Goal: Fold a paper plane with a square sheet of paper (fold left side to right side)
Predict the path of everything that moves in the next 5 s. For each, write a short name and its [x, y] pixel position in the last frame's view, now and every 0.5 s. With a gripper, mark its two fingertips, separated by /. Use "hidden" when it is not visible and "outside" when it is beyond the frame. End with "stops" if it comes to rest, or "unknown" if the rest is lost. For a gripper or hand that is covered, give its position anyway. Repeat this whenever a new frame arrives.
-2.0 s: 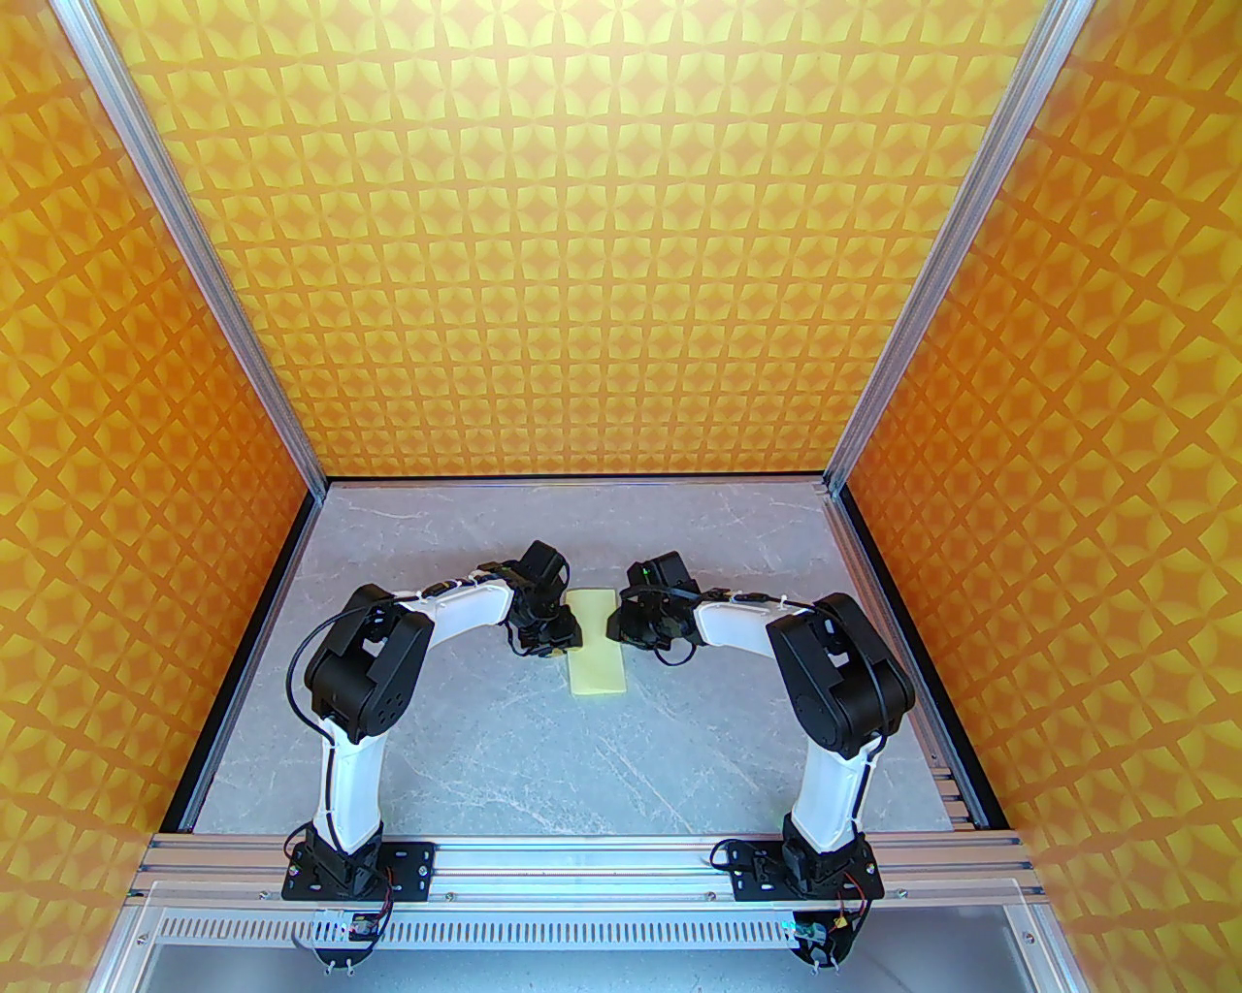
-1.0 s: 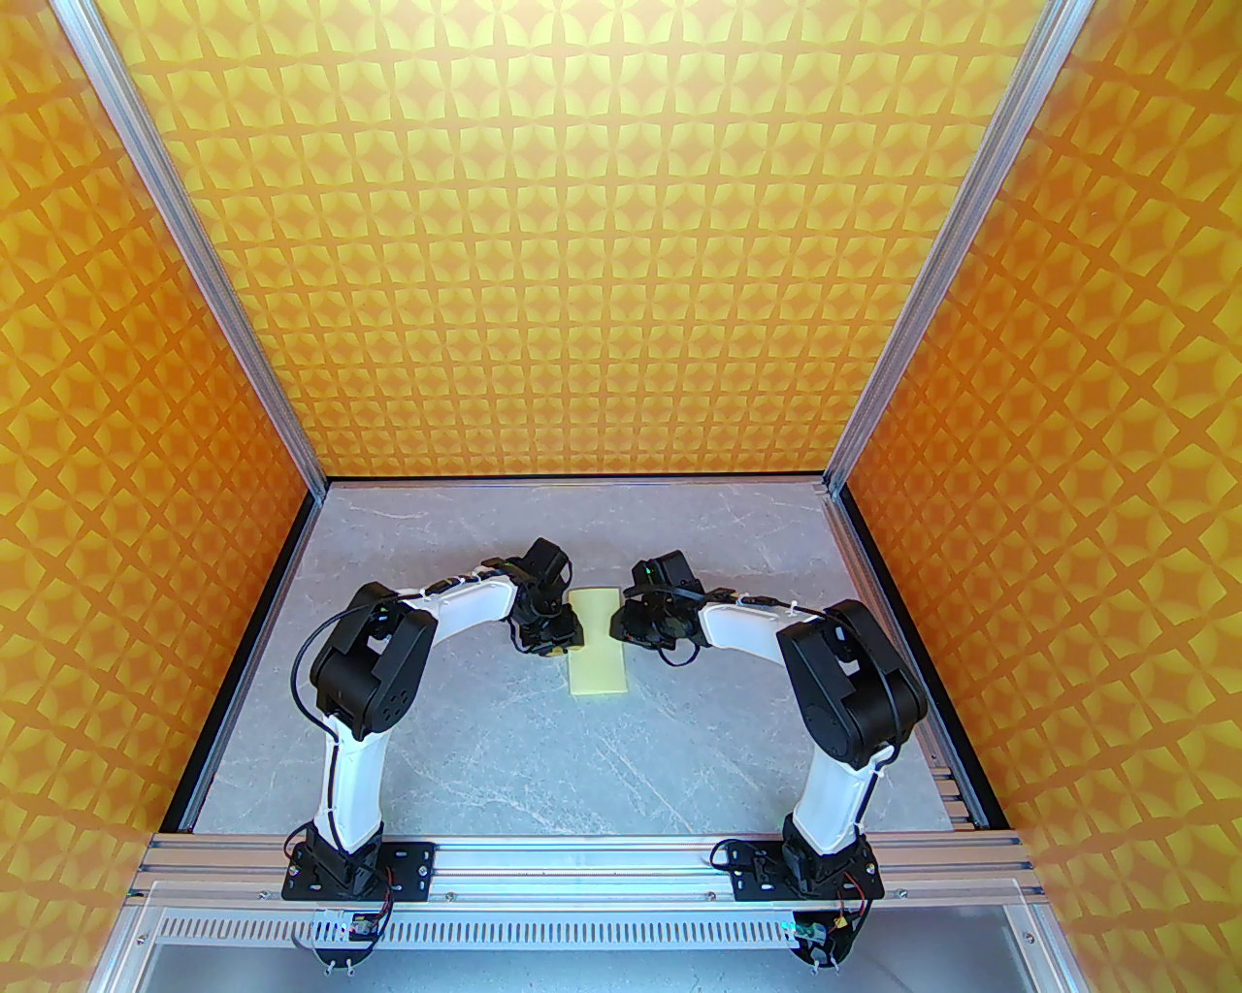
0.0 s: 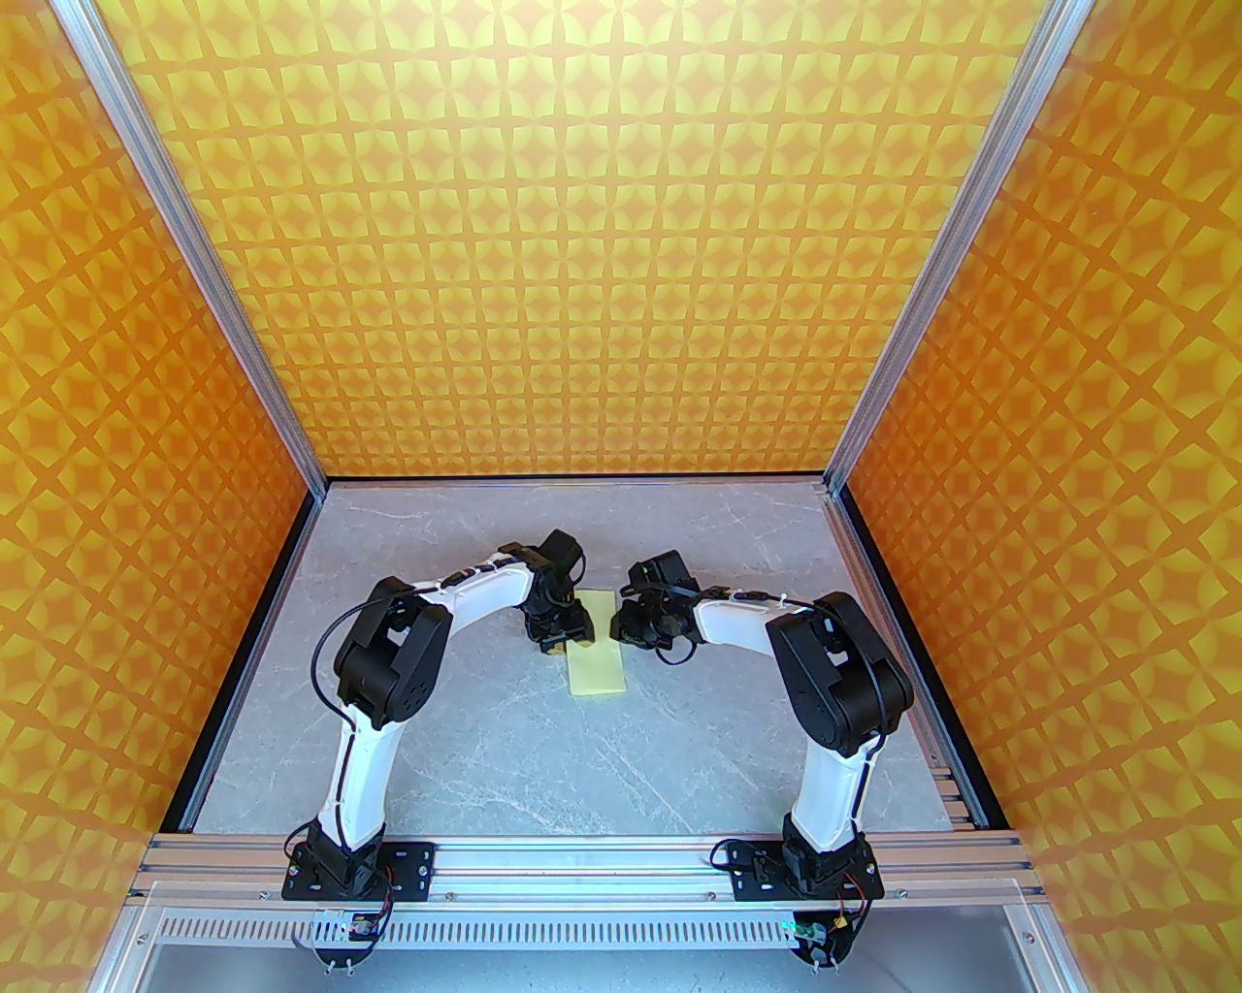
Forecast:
left gripper: [588, 640]/[555, 646] [586, 642]/[555, 646] [586, 642]/[555, 646] [586, 643]/[555, 647] [583, 637]/[556, 642] [584, 619]/[567, 625] [591, 598]/[584, 604] [589, 603]/[583, 608] stops
right gripper: [611, 634]/[615, 640] [607, 632]/[611, 638] [609, 634]/[613, 640] [608, 636]/[612, 642] [607, 634]/[611, 640] [607, 634]/[611, 640] [607, 634]/[611, 640] [604, 634]/[608, 640] [605, 633]/[609, 639] [589, 642]/[594, 649] [565, 658]/[571, 665]

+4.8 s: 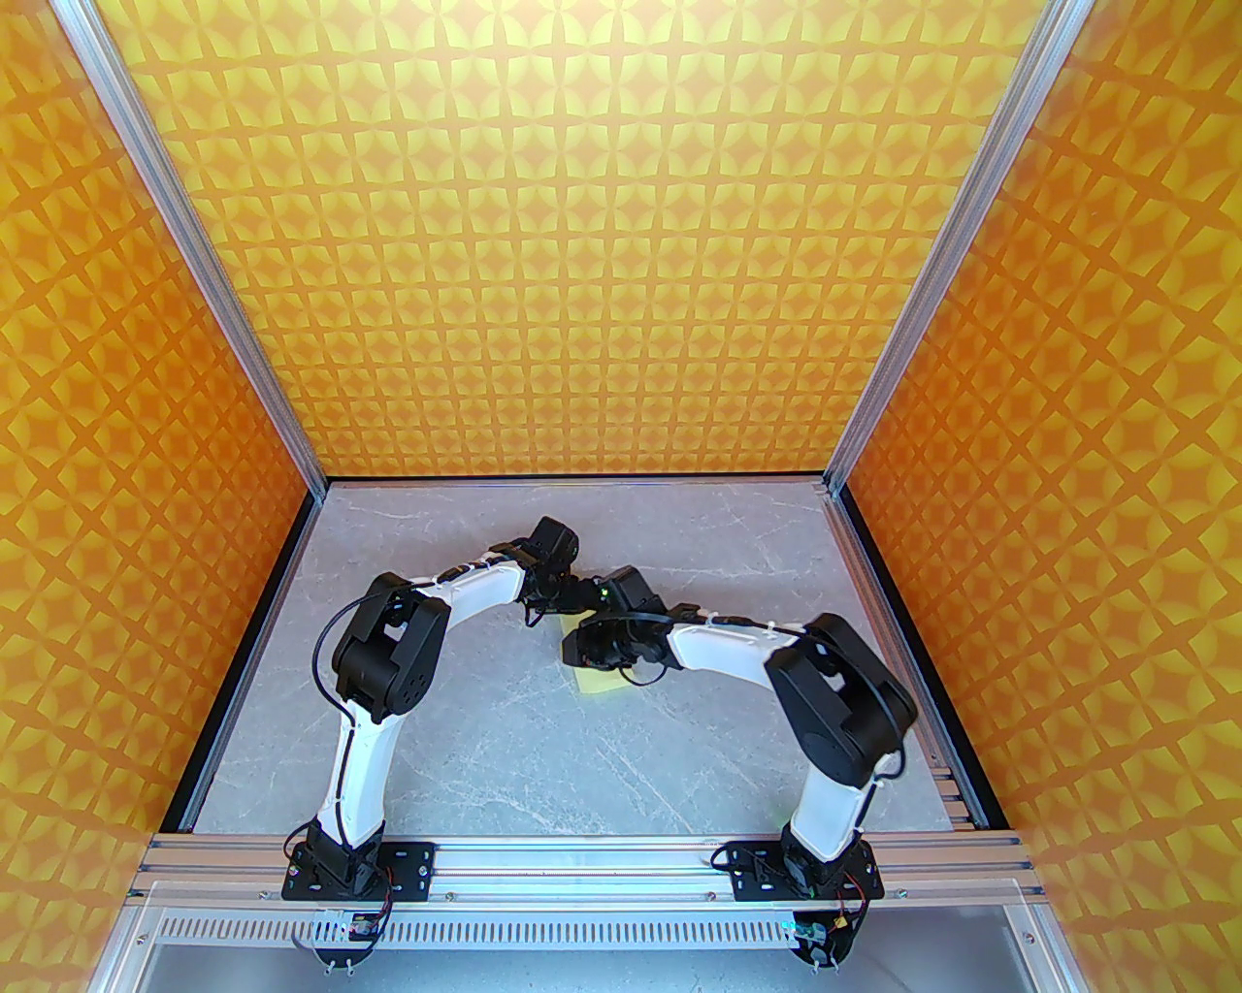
left gripper: [582, 609]/[576, 613] [581, 607]/[575, 611] [579, 607]/[573, 611] [572, 609]/[566, 614] [568, 610]/[562, 616] [574, 632]/[568, 639] [576, 640]/[570, 647] [575, 628]/[569, 635] [573, 616]/[567, 623] [571, 596]/[565, 604] [560, 573]/[554, 581]

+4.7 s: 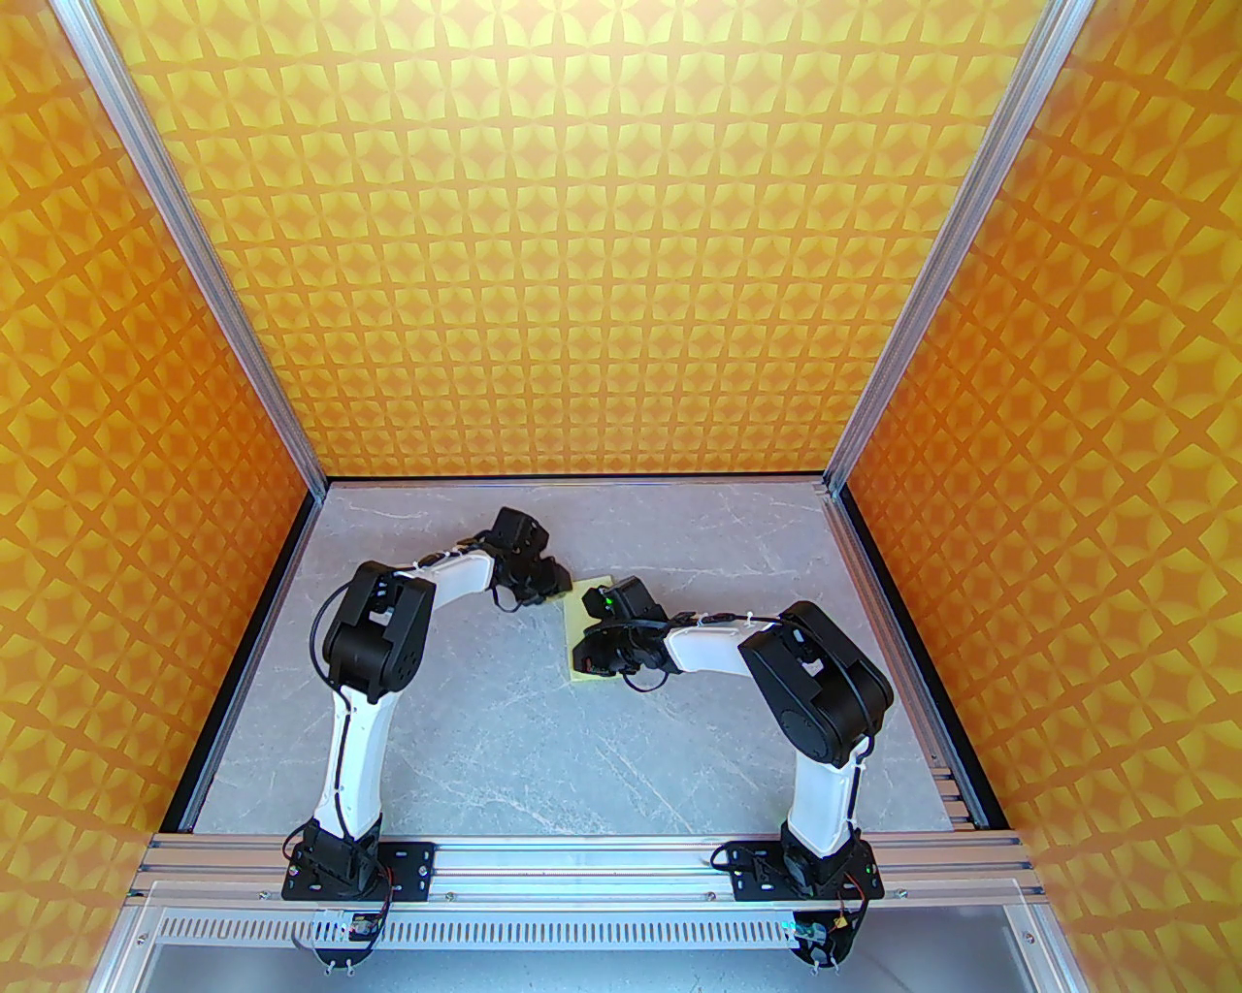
left gripper: [571, 586]/[565, 594] [553, 564]/[547, 572] [563, 592]/[557, 599] [567, 599]/[561, 605] [567, 599]/[561, 605] [567, 599]/[561, 605] [567, 599]/[561, 605] [567, 599]/[561, 605] [569, 593]/[563, 600] [573, 590]/[565, 598] [576, 602]/[569, 610]
right gripper: [572, 667]/[578, 673] [574, 673]/[580, 679] [574, 673]/[580, 679] [576, 675]/[582, 681] [563, 654]/[569, 659] [571, 661]/[577, 666] [583, 680]/[589, 686] [596, 698]/[603, 705] [611, 686]/[618, 693] [619, 645]/[626, 653] [622, 660]/[630, 668]

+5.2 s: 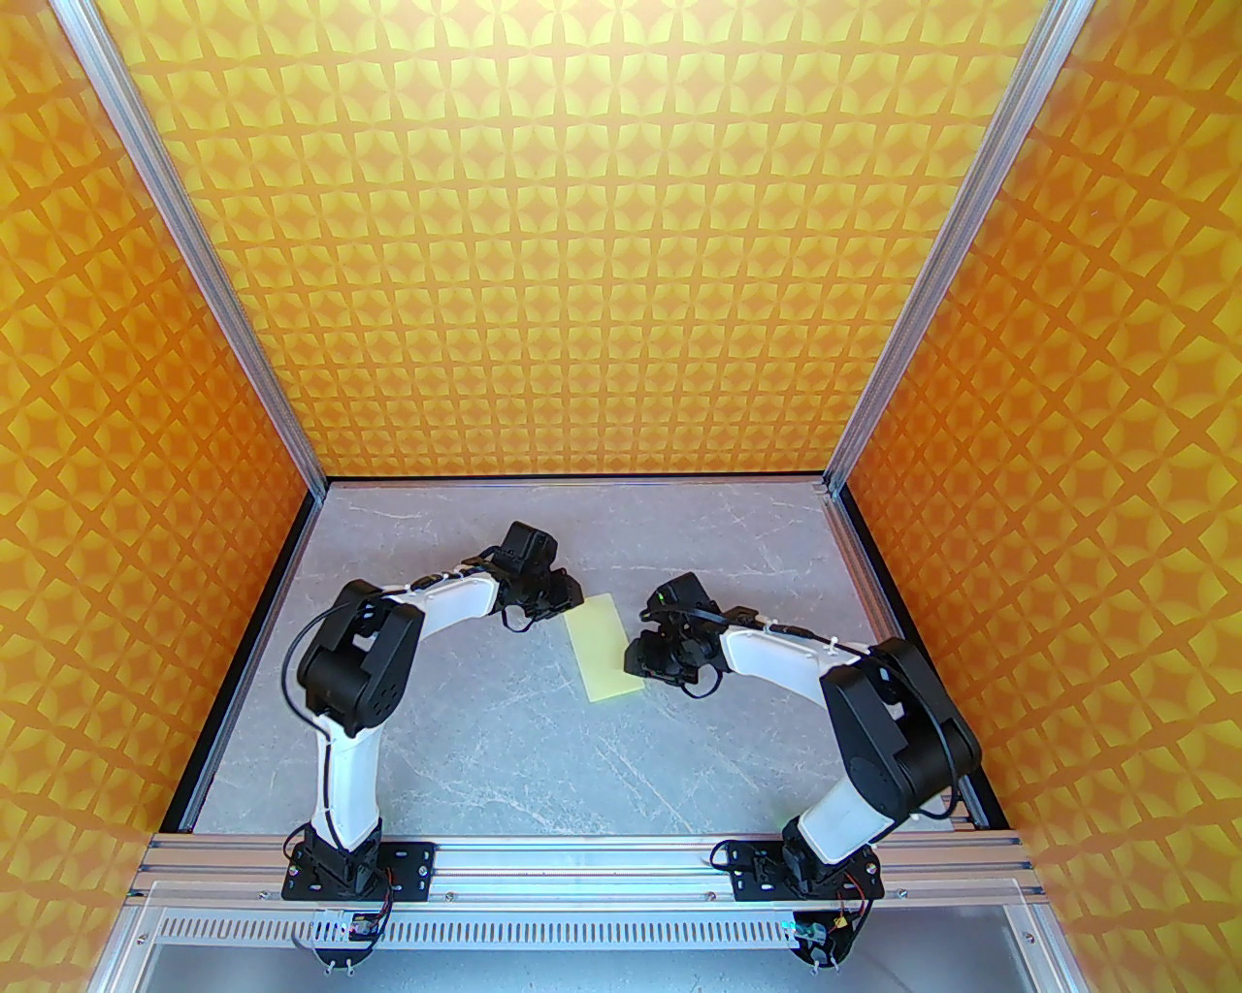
left gripper: [582, 599]/[574, 607] [580, 609]/[574, 615] [580, 609]/[574, 615] [580, 609]/[574, 615] [581, 608]/[576, 614] [583, 613]/[577, 619] [588, 639]/[580, 647] [594, 646]/[586, 653] [594, 652]/[587, 659] [587, 648]/[581, 655] [584, 648]/[578, 654]
right gripper: [625, 667]/[633, 675] [623, 671]/[639, 683] [609, 656]/[629, 671] [602, 644]/[617, 656] [599, 647]/[613, 658] [599, 650]/[610, 659] [604, 652]/[613, 659] [605, 654]/[613, 659] [605, 654]/[613, 661] [604, 660]/[613, 668] [599, 671]/[609, 678]

